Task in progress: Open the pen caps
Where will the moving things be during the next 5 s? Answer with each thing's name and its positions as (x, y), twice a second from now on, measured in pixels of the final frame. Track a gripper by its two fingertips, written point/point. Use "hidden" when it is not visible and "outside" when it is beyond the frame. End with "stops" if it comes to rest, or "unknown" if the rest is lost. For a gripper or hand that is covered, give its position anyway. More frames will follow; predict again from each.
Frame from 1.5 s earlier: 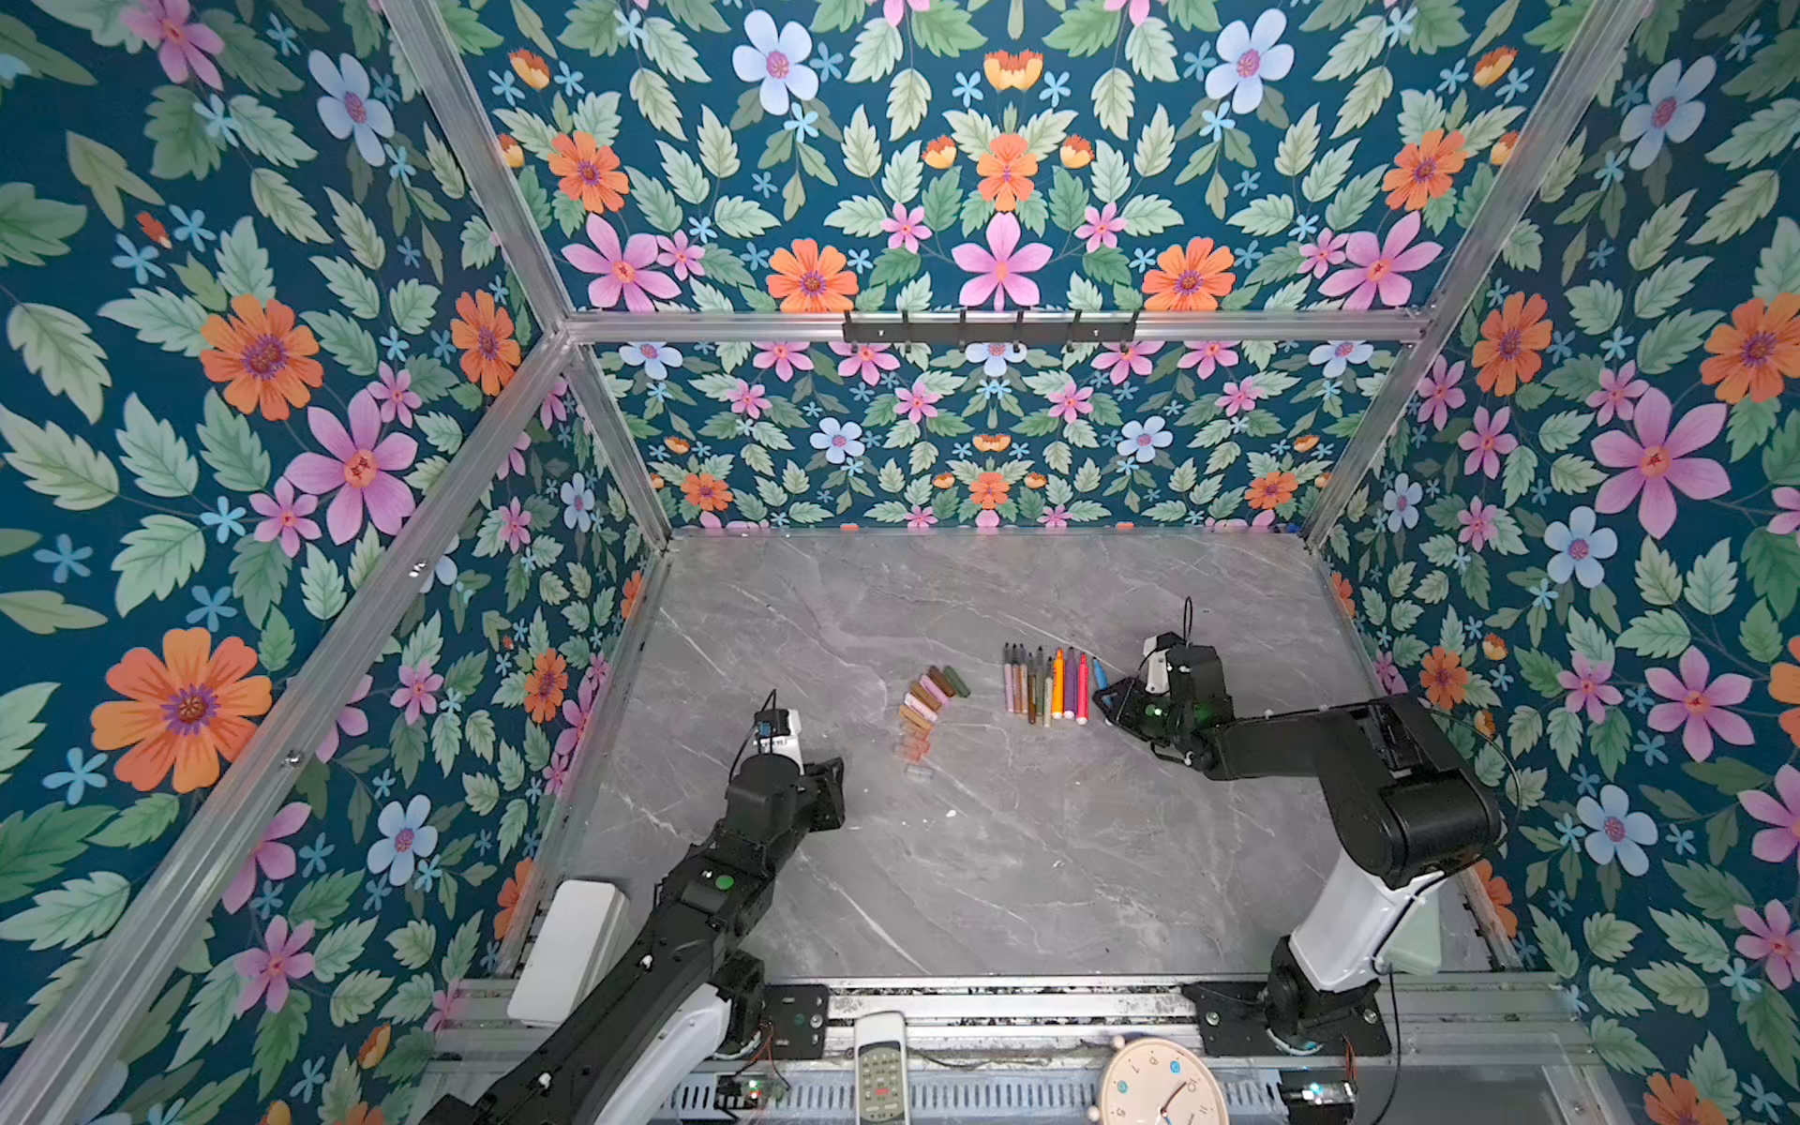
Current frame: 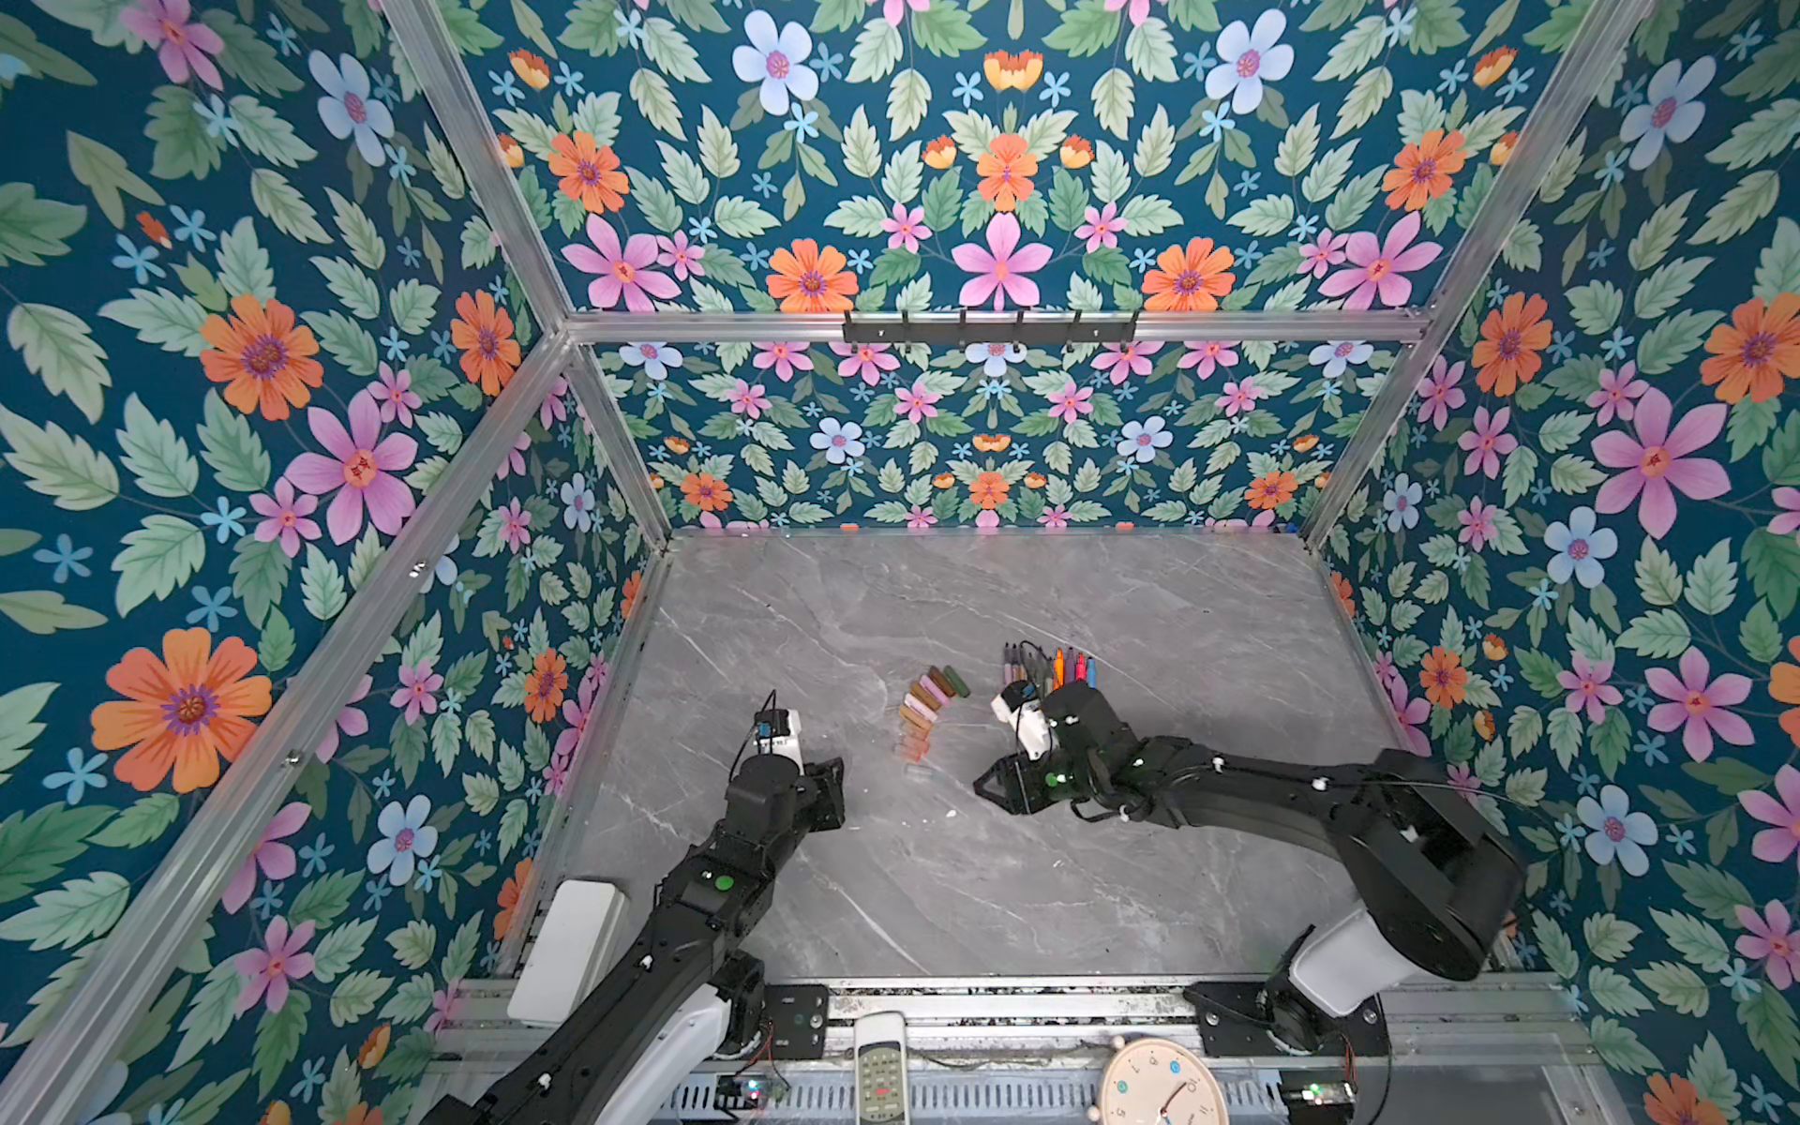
robot's left gripper: (817, 768)/(842, 765) (816, 768)/(841, 765) (816, 767)/(841, 764) (816, 767)/(841, 764) (816, 768)/(841, 764) (816, 767)/(841, 764) (816, 767)/(841, 764) (816, 767)/(841, 764) (816, 768)/(841, 764) (813, 768)/(844, 764) (768, 729)/(835, 715)
robot's right gripper: (976, 786)/(998, 777) (940, 788)/(959, 788) (921, 771)/(938, 778) (913, 766)/(930, 774) (905, 762)/(921, 770) (922, 758)/(938, 767) (920, 745)/(936, 754) (915, 740)/(931, 749) (925, 742)/(941, 752) (1055, 707)/(1079, 708) (1189, 723)/(1271, 720)

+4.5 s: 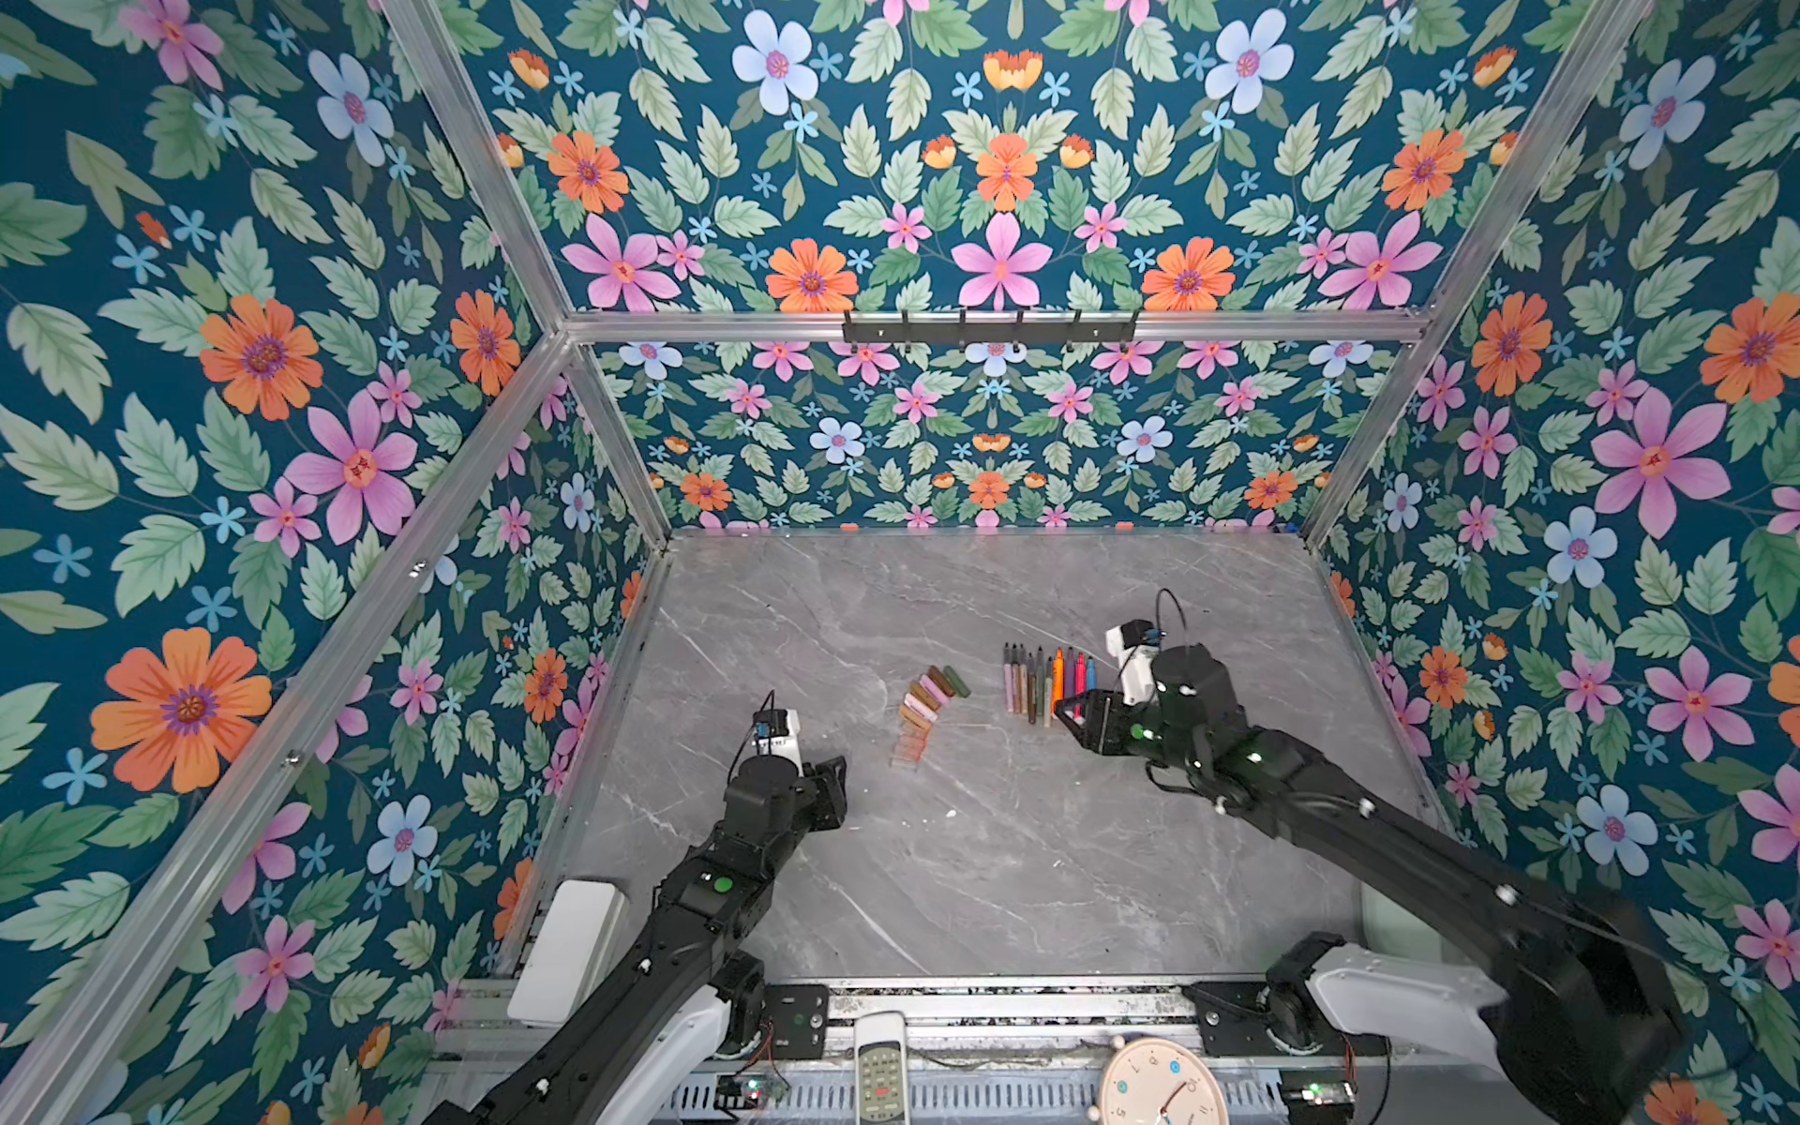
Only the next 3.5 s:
robot's left gripper: (813, 768)/(844, 764) (768, 729)/(835, 715) (737, 690)/(811, 679) (730, 685)/(803, 679) (697, 702)/(770, 687) (692, 688)/(761, 671) (707, 679)/(776, 670) (709, 680)/(777, 672)
robot's right gripper: (1055, 707)/(1079, 708) (1189, 723)/(1271, 720) (1220, 722)/(1299, 731) (1235, 710)/(1308, 728) (1214, 676)/(1285, 689) (1206, 681)/(1275, 691) (1193, 679)/(1261, 681) (1196, 684)/(1260, 688)

